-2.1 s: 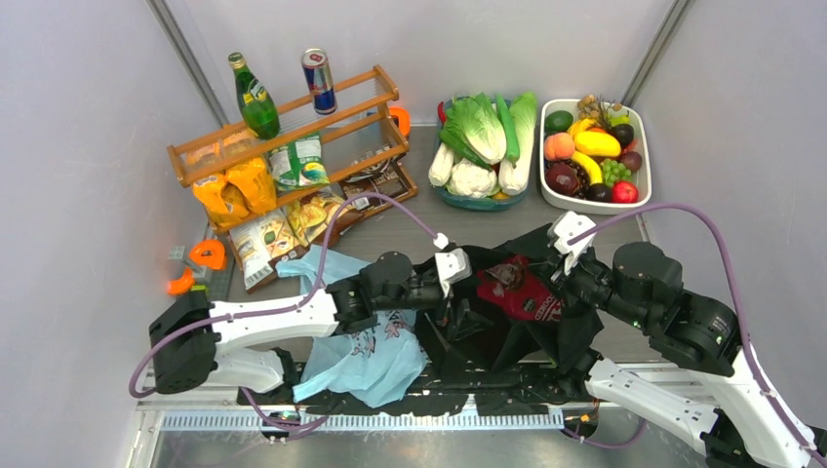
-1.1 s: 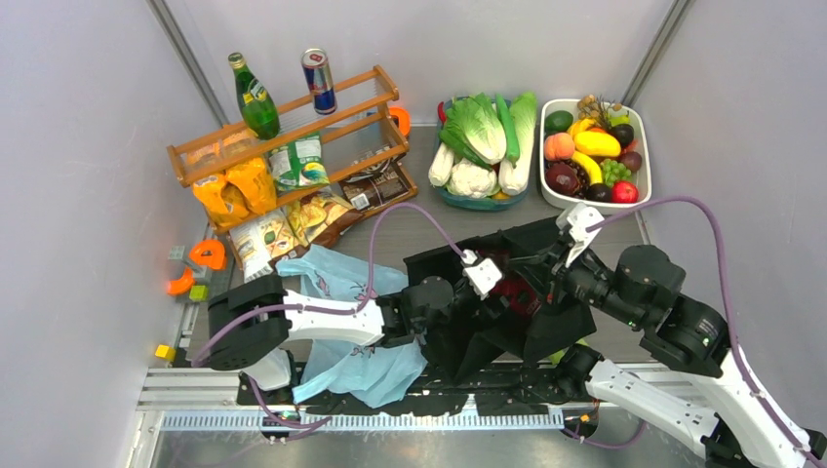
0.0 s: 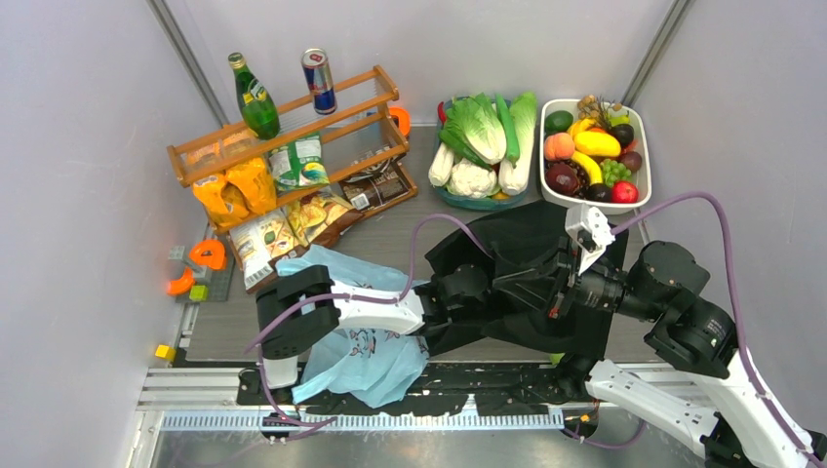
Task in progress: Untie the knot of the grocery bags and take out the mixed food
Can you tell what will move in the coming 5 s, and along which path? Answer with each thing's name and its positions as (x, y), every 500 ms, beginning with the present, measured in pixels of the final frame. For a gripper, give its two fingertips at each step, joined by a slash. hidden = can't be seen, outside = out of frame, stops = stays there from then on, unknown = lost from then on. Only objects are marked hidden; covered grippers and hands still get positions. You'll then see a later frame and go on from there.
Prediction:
black fabric tote bag: (527, 279) (504, 287) (498, 275) (487, 280) (464, 291) (454, 284) (444, 277) (437, 273) (439, 276) (436, 268) (429, 257)
pink snack packet: hidden (513, 271) (503, 276) (495, 277) (469, 273) (454, 268) (439, 262) (427, 259) (424, 256) (421, 249) (417, 250)
robot's left gripper: (536, 255)/(546, 273) (513, 280)/(514, 281) (478, 269)/(479, 270) (440, 197)/(475, 233) (429, 217)/(456, 262) (424, 218)/(425, 219) (429, 207)/(430, 208) (425, 210)/(426, 211) (427, 218)/(428, 218) (431, 216)/(432, 217) (423, 207)/(423, 207)
robot's right gripper: (492, 279)/(493, 277) (524, 239)/(526, 238) (539, 237)/(542, 236) (519, 240)/(522, 238) (478, 240)/(480, 237) (485, 238)/(518, 202) (437, 254)/(456, 230) (428, 279)/(453, 260) (437, 288)/(473, 267) (432, 261)/(468, 251) (420, 258)/(454, 248)

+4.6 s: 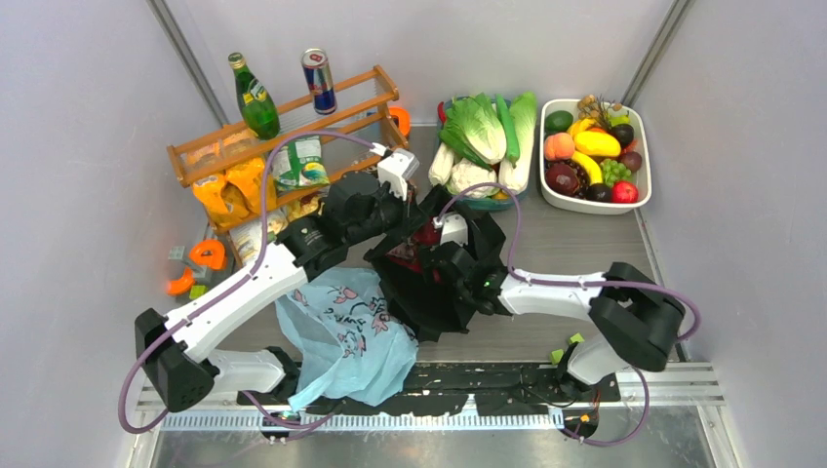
black fabric tote bag: (434, 265) (426, 253) (437, 264) (448, 274) (456, 253) (477, 246) (517, 255) (550, 260) (564, 260) (536, 251) (536, 251)
pink snack packet: (420, 247) (416, 251) (423, 253) (430, 256) (453, 241) (500, 202) (548, 146) (553, 121) (547, 113) (485, 127) (410, 169)
robot's left gripper: (428, 216)/(429, 217) (421, 206)/(422, 206) (419, 203)/(420, 203) (419, 204)/(420, 205) (435, 185)/(436, 186) (457, 190)/(457, 190) (517, 212)/(517, 212) (572, 204)/(573, 204) (523, 193)/(552, 204) (400, 177)/(434, 198) (266, 186)/(312, 191)
robot's right gripper: (429, 262)/(464, 252) (419, 254)/(453, 246) (435, 245)/(438, 244) (449, 254)/(451, 253) (467, 254)/(470, 252) (510, 220)/(512, 218) (569, 157)/(572, 156) (581, 134)/(585, 133) (573, 129)/(577, 128) (519, 125)/(523, 124) (432, 177)/(434, 176)

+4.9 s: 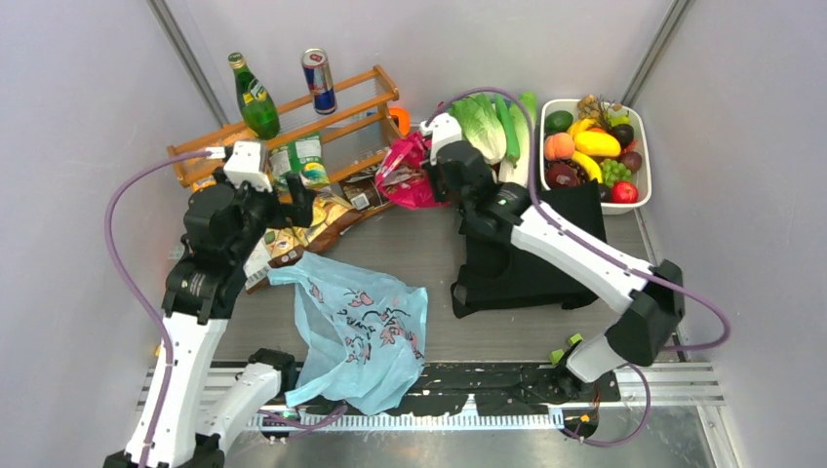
pink snack packet: (416, 171) (377, 158) (355, 149) (347, 142) (348, 137) (352, 134) stops
robot's left gripper: (270, 185)/(315, 190) (217, 214)/(267, 206) (207, 213)/(257, 202) (207, 213)/(258, 202) (208, 212)/(259, 202) (212, 211)/(262, 202) (233, 206)/(282, 202) (246, 205)/(293, 204) (274, 208)/(318, 213) stops
robot's right gripper: (434, 175)/(436, 174) (389, 171)/(391, 170) (370, 148)/(372, 147) (361, 136)/(363, 135) (350, 131)/(367, 122) (350, 158)/(381, 138) (384, 202)/(420, 184) (393, 304)/(424, 293) (451, 245)/(490, 236) (463, 250)/(489, 234) (490, 242)/(495, 239)

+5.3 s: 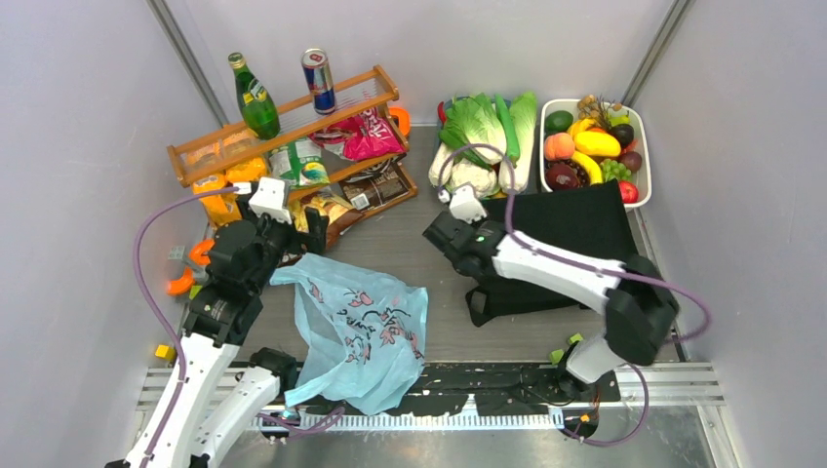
black fabric tote bag: (556, 251) (519, 253) (496, 255) (496, 255) (494, 256) (494, 256) (495, 256) (494, 258) (510, 237) (537, 223) (540, 269)
light blue plastic bag: (358, 335) (358, 335) (358, 336) (358, 339) (361, 345) (358, 300) (411, 248) (479, 270) (463, 273) (455, 249) (438, 235)
robot's left gripper: (286, 207)/(329, 216) (355, 240)/(386, 266) (376, 312)/(403, 340) (365, 339)/(396, 364) (378, 356)/(385, 361) (386, 322)/(386, 322) (425, 262)/(426, 263) (504, 299)/(504, 300) (495, 278)/(496, 278) (498, 250)/(499, 250) (480, 257)/(480, 258)
robot's right gripper: (498, 237)/(499, 236) (509, 216)/(511, 215) (513, 217)/(515, 217) (513, 218)/(515, 217) (513, 218)/(515, 217) (515, 221)/(517, 220) (509, 221)/(511, 220) (508, 230)/(510, 229) (502, 235)/(503, 234) (493, 233)/(494, 232) (499, 249)/(500, 248)

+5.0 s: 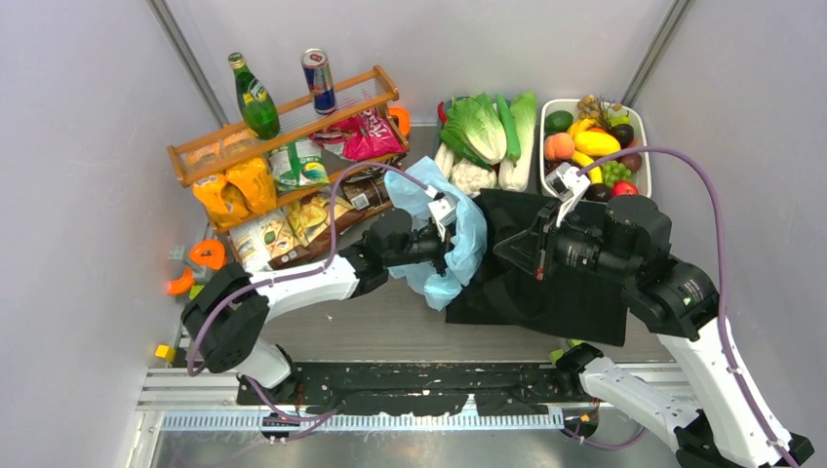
black fabric tote bag: (540, 268) (537, 278) (545, 260) (547, 242) (563, 244) (532, 272) (472, 303) (467, 303) (480, 287) stops
light blue plastic bag: (437, 233) (450, 262) (461, 267) (461, 268) (470, 250) (457, 258) (424, 290) (417, 290) (431, 287) stops
robot's left gripper: (480, 254)/(480, 255) (500, 286)/(500, 287) (534, 271)/(534, 272) (516, 280)/(516, 280) (553, 264)/(554, 265) (527, 285)/(530, 290) (468, 275)/(483, 315) (462, 287)/(473, 327) (477, 291)/(488, 305) (473, 274)/(495, 307) (476, 282)/(485, 299)
robot's right gripper: (497, 248)/(498, 247) (498, 257)/(499, 256) (495, 241)/(496, 240) (500, 239)/(502, 238) (491, 241)/(492, 240) (489, 241)/(490, 240) (480, 245)/(481, 244) (478, 244)/(479, 243) (485, 245)/(486, 244) (491, 241)/(492, 240) (492, 244)/(493, 243)

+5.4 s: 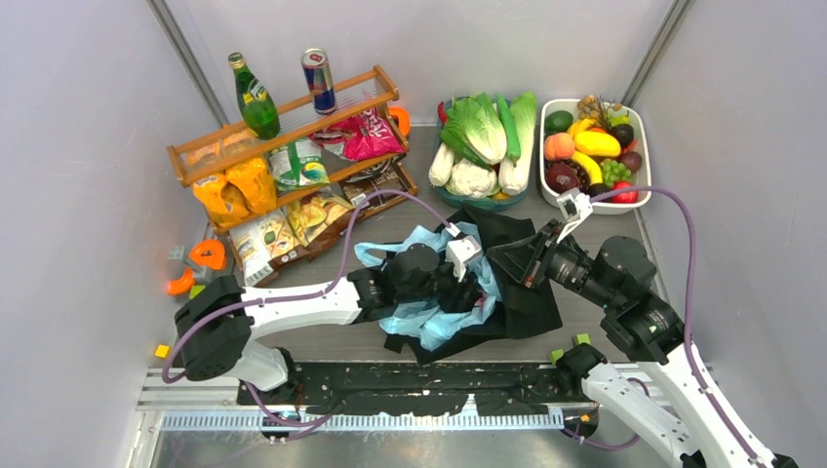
black fabric tote bag: (482, 287) (482, 286) (482, 285) (486, 280) (492, 274) stops
light blue plastic bag: (434, 286) (437, 285) (442, 280) (455, 269) (468, 258) (467, 257) (455, 264) (462, 263) (472, 264) (481, 266) (486, 268)
robot's left gripper: (476, 289)/(485, 302) (484, 286)/(492, 297) (486, 281)/(495, 292) (474, 263)/(489, 300) (431, 252)/(445, 293) (399, 240)/(429, 255) (435, 251)/(445, 255) (448, 248)/(456, 252) (429, 242)/(454, 260) (421, 244)/(450, 261) (438, 244)/(459, 254)
robot's right gripper: (488, 250)/(491, 247) (484, 259)/(510, 242) (500, 253)/(512, 247) (520, 241)/(522, 240) (529, 237)/(531, 237) (533, 238)/(541, 237) (523, 236)/(564, 227) (483, 246)/(503, 226) (472, 266)/(498, 257) (473, 269)/(508, 262) (479, 270)/(515, 263)

